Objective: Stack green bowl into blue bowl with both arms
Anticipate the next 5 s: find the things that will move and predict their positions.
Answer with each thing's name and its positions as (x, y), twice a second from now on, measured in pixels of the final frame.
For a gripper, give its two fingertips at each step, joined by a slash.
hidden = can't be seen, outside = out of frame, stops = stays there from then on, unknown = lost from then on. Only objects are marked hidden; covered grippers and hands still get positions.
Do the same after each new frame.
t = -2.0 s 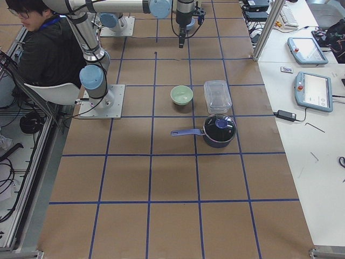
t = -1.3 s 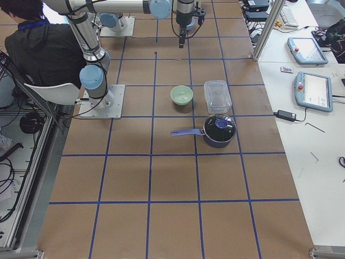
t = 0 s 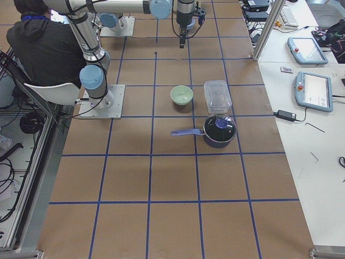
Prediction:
left gripper: (182, 48)/(182, 44) (183, 48)/(183, 44) (183, 48)/(183, 44) (181, 48)/(181, 44) (181, 49)/(181, 44) (181, 49)/(181, 44) (181, 50)/(181, 45) (183, 56)/(183, 51) (185, 62)/(185, 57) (187, 73)/(187, 68) (186, 98)/(186, 92)

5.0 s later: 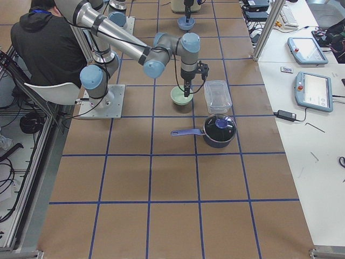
green bowl: (182, 95) (182, 95) (182, 95) (182, 94) (183, 94) (186, 89) (191, 78) (195, 65) (200, 52) stops
blue bowl: (186, 23) (187, 25) (189, 31) (191, 39) (192, 48) (193, 53) (193, 55) stops
left gripper: (187, 97)/(187, 92) (182, 105)/(182, 99) (181, 108)/(181, 102) (181, 107)/(181, 103) (182, 105)/(182, 102) (185, 101)/(185, 99) (189, 88)/(189, 86) (193, 74)/(193, 72) (197, 59)/(197, 57) (197, 56)/(197, 54) (196, 56)/(196, 54)
right gripper: (188, 22)/(188, 19) (187, 22)/(187, 20) (188, 28)/(188, 26) (189, 36)/(189, 34) (190, 44)/(190, 43) (191, 49)/(191, 47) outside outside outside outside outside

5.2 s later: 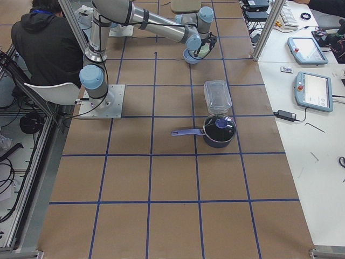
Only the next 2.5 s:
green bowl: (199, 50) (197, 51) (195, 52) stops
left gripper: (196, 56)/(196, 54) (197, 57)/(197, 54) (198, 59)/(199, 55) (199, 60)/(199, 55) (191, 56)/(191, 52) (185, 52)/(185, 47)

